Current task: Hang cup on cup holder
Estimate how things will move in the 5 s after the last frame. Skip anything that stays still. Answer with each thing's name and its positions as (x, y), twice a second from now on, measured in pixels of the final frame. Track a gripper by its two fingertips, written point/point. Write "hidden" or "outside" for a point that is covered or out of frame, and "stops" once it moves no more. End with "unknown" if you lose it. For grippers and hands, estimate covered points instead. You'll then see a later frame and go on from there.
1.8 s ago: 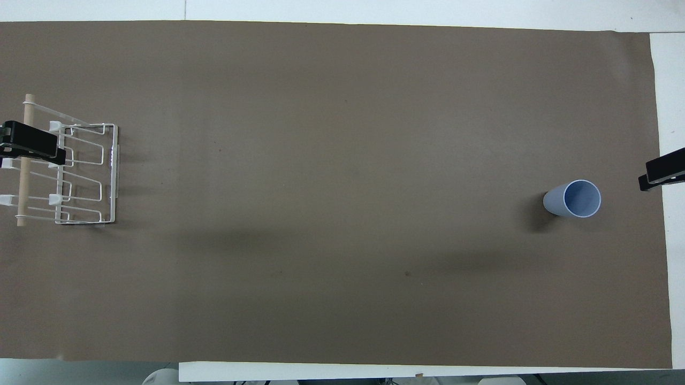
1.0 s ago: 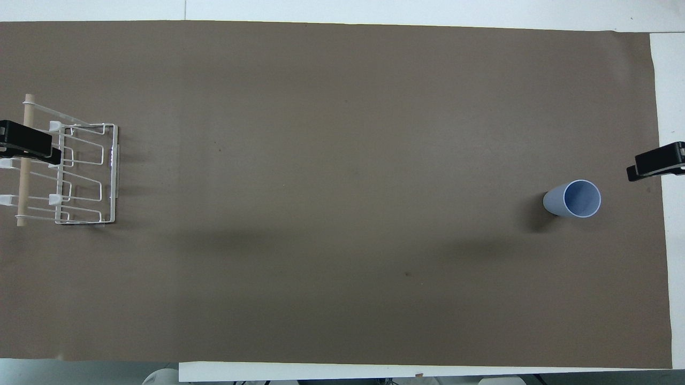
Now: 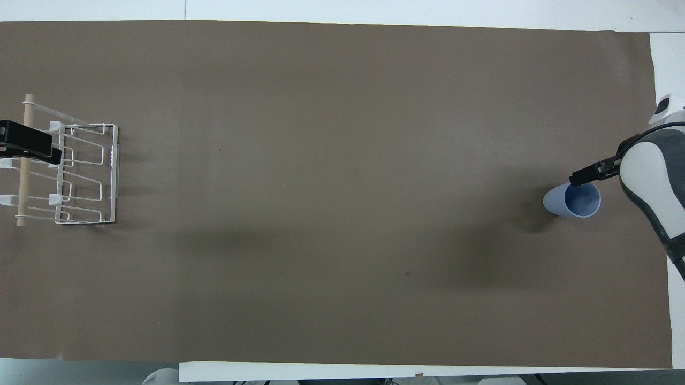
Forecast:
blue plastic cup: (573, 199) (573, 199) (573, 199) (567, 196) (504, 180) (413, 163) (364, 165) (315, 167) (290, 168) stops
robot's left gripper: (53, 156)/outside (53, 156)/outside (53, 156)/outside (53, 156)/outside (53, 156)/outside (68, 169)/(9, 177) (101, 172)/(44, 190) (101, 172)/(44, 190) (121, 169)/(68, 194) stops
robot's right gripper: (609, 170)/(573, 181) (607, 184)/(573, 196) (598, 189)/(572, 199) (583, 195)/(582, 196) (535, 176)/(533, 176) (423, 168)/(421, 168) (345, 181)/(343, 180) (312, 184)/(310, 183) stops

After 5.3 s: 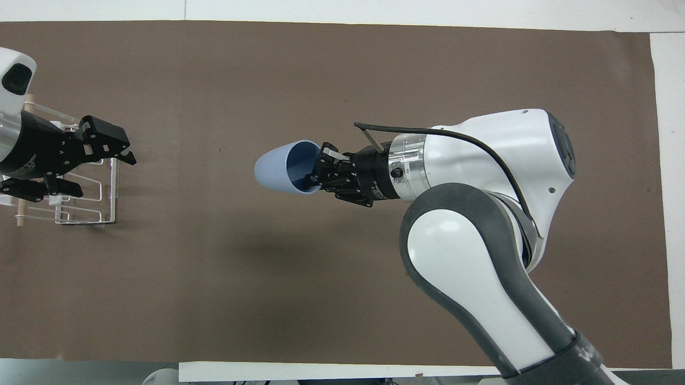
blue plastic cup: (289, 168) (289, 168) (289, 168) (289, 168) (289, 168) (289, 168) (292, 166) (296, 164) (295, 162) (284, 159) (237, 150)
robot's left gripper: (128, 158)/(79, 188) (122, 161)/(68, 174) (147, 123)/(119, 172) (184, 123)/(179, 183) (231, 137)/(225, 196) (262, 134)/(265, 191) (280, 134)/(286, 188) (296, 139)/(302, 185) (297, 140)/(302, 184) (295, 137)/(298, 180) (235, 122)/(230, 164)
robot's right gripper: (311, 183)/(309, 181) (311, 183)/(309, 181) (311, 183)/(309, 181) (311, 183)/(309, 181) (311, 183)/(309, 182) (311, 183)/(309, 182) (313, 181)/(311, 180) (315, 179)/(313, 178) (315, 179)/(313, 177) (328, 190)/(301, 164) (415, 170)/(386, 134)

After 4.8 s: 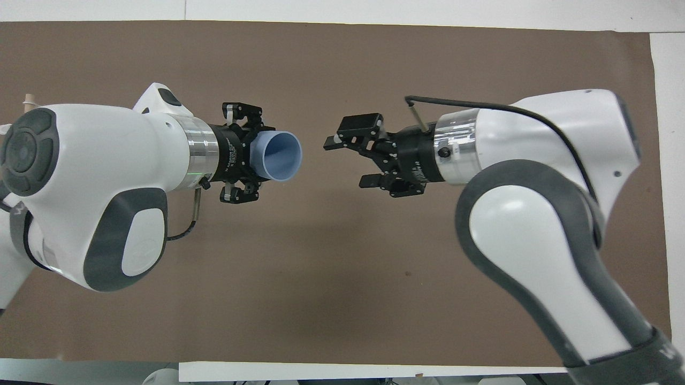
blue plastic cup: (270, 155) (188, 143) (94, 129) (55, 111) (25, 105) (34, 106) (56, 118) (71, 129) hidden (74, 132) (74, 132)
robot's left gripper: (269, 130)/(268, 173) (186, 122)/(172, 160) (102, 119)/(85, 155) (55, 96)/(45, 135) (17, 89)/(9, 127) (28, 90)/(20, 127) (38, 88)/(28, 129) (42, 84)/(31, 127) (20, 63)/(9, 111) outside outside
robot's right gripper: (362, 180)/(332, 145) (496, 171)/(462, 143) (638, 182)/(587, 178) outside/(673, 190) outside outside/(684, 197) stops

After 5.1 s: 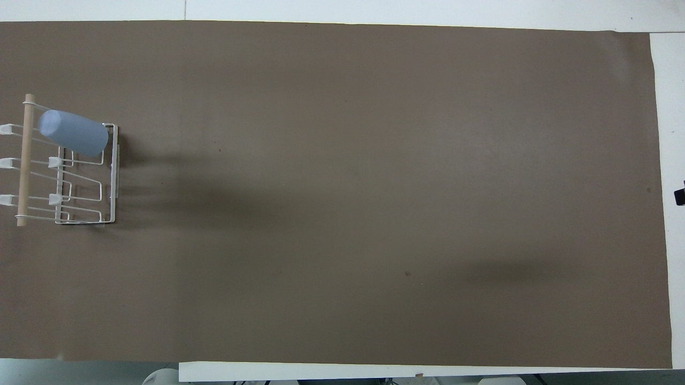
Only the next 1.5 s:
robot's left gripper: outside (36, 99)/outside (119, 136)/(66, 140) (104, 132)/(48, 132)

